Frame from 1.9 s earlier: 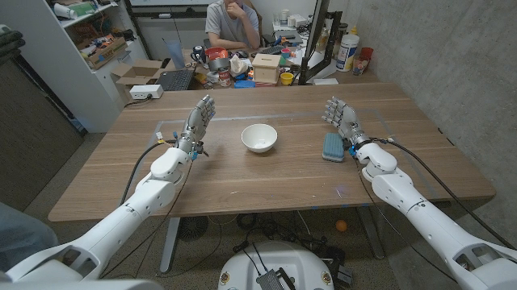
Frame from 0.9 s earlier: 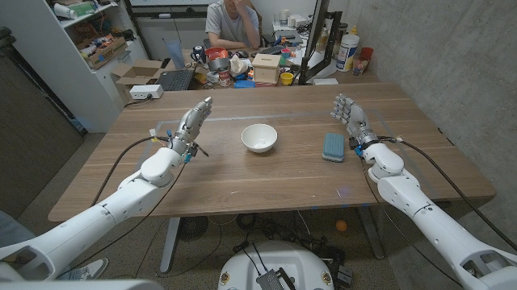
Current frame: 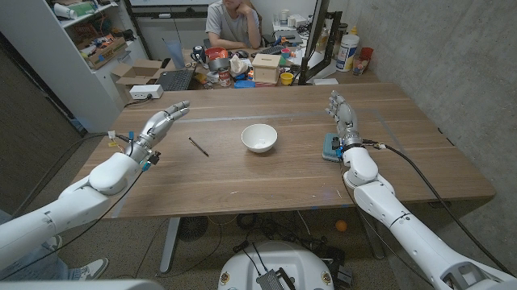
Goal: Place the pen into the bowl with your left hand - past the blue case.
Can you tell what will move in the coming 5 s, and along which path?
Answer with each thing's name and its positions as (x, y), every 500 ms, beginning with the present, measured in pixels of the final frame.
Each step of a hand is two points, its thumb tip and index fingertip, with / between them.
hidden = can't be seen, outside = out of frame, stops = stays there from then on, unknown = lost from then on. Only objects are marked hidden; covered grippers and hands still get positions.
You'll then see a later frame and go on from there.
left robot hand: (188, 110)/(189, 102) (178, 121)/(180, 108) (174, 129)/(177, 112) (171, 135)/(178, 114) (165, 137)/(178, 116) (165, 139)/(179, 119) (170, 142)/(185, 123) (185, 146)/(200, 129) (189, 148)/(204, 134) (193, 151)/(208, 139) (195, 151)/(208, 143)
right robot hand: (326, 110)/(334, 91) (320, 109)/(327, 90) (316, 106)/(322, 87) (314, 103)/(320, 84) (314, 101)/(322, 83) (315, 103)/(324, 84) (315, 105)/(325, 86) (315, 107)/(325, 87) (314, 108)/(325, 88) stops

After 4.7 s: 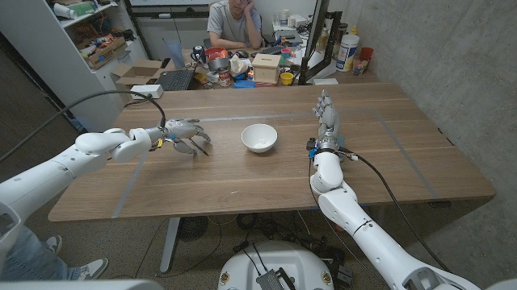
black pen: (199, 147) (199, 147) (200, 146) (201, 146) (202, 146) (204, 145) (205, 146) (206, 146) (208, 143) (209, 137) (217, 129)
left robot hand: (195, 152)/(210, 141) (196, 150)/(207, 144) (198, 149)/(207, 146) (200, 149)/(208, 147) (200, 150)/(208, 147) (202, 151)/(210, 147) (203, 151)/(211, 148) (208, 149)/(212, 146) (211, 145)/(212, 143) (212, 139)/(214, 137) (220, 130)/(221, 128)

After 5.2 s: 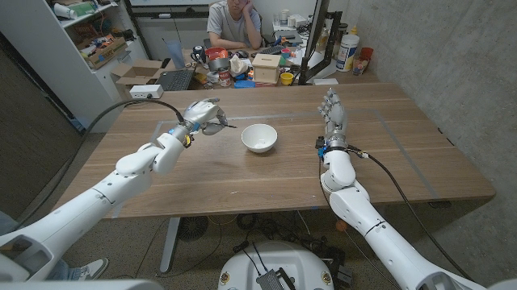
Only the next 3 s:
black pen: (221, 124) (238, 123) (254, 123) (264, 124) (264, 128) (265, 137) (267, 141)
left robot hand: (225, 126)/(226, 123) (241, 125)/(243, 123) (258, 125)/(260, 123) (268, 126)/(271, 124) (269, 130)/(271, 126) (269, 132)/(272, 123) (269, 129)/(272, 119)

